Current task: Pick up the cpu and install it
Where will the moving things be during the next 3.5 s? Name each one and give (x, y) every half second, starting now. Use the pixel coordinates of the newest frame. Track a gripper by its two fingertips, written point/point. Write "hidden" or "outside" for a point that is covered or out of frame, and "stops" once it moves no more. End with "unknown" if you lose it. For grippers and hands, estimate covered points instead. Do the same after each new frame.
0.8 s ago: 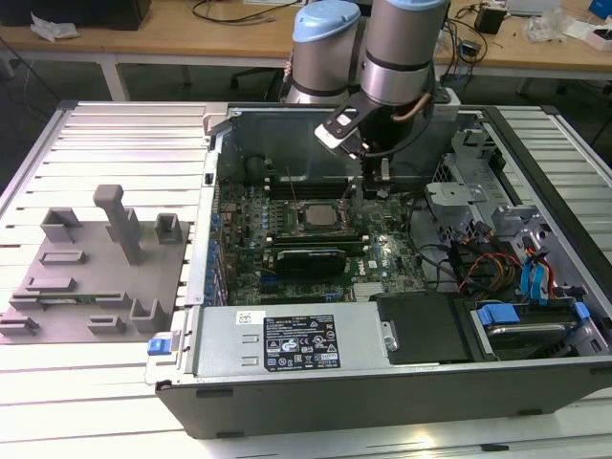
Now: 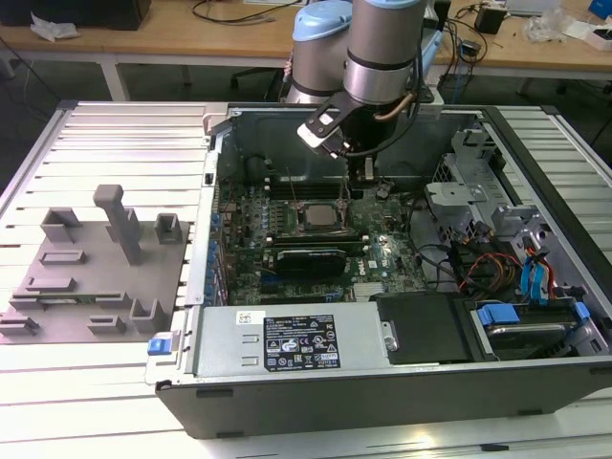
gripper: (352, 197)/(352, 197) (349, 197)/(349, 197) (345, 198)/(345, 198) (342, 199)/(342, 199) (336, 204)/(336, 203) (329, 206)/(329, 206) stops

